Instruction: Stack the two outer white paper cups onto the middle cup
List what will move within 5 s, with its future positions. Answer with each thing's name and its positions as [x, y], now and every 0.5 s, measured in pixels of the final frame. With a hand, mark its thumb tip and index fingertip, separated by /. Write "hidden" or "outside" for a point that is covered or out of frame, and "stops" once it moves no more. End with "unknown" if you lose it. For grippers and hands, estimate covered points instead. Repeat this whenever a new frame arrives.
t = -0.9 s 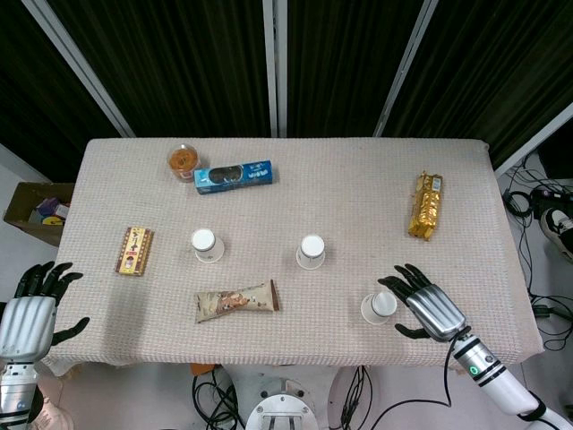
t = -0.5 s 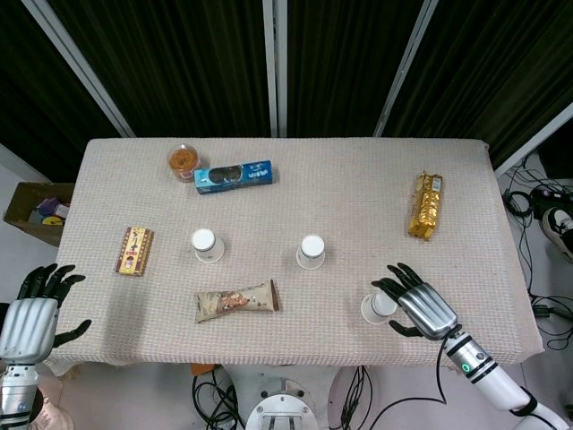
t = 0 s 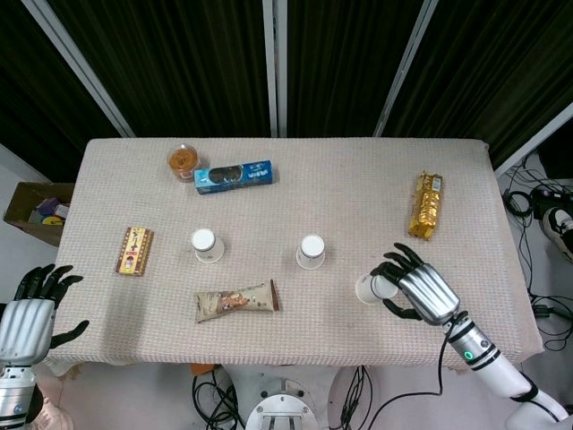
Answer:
white paper cup: [376, 288] [328, 243] [318, 242] [304, 245] [308, 247] stops
white paper cup: [207, 245] [207, 245] [207, 245] [207, 245] [207, 245] [207, 245] [207, 245] [208, 244] [236, 237] [284, 235] [308, 235]
left robot hand: [89, 322]/[83, 278] [86, 323]/[80, 280] [87, 324]/[81, 281] [86, 324]/[81, 281] [100, 308]/[98, 265] [173, 275]/[183, 233] [199, 262]/[210, 224] [203, 254]/[210, 226] [230, 248]/[236, 220] [276, 245]/[286, 217] [302, 243]/[313, 216]
right robot hand: [383, 300]/[371, 274] [335, 253]/[321, 227] [323, 251]/[309, 227] [307, 252]/[293, 230] [318, 260]/[294, 220] [411, 243]/[402, 191] [443, 259]/[443, 206] [452, 265]/[454, 212] [463, 268]/[470, 215] [480, 274]/[493, 221] [490, 277]/[506, 224]

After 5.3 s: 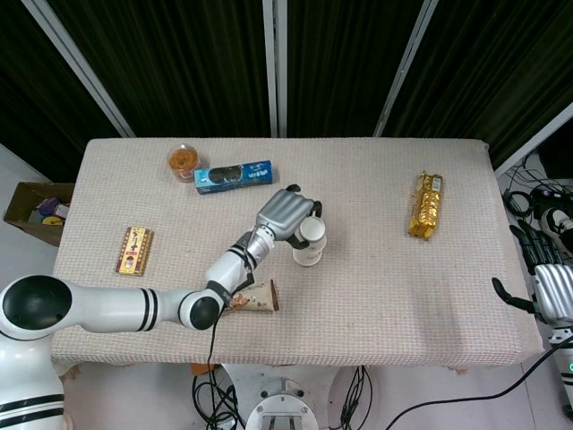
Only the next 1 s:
white paper cup: [312, 236] [307, 240] [304, 247]
left robot hand: [308, 243]/[319, 216] [305, 248]/[314, 221] [297, 257]/[314, 221]

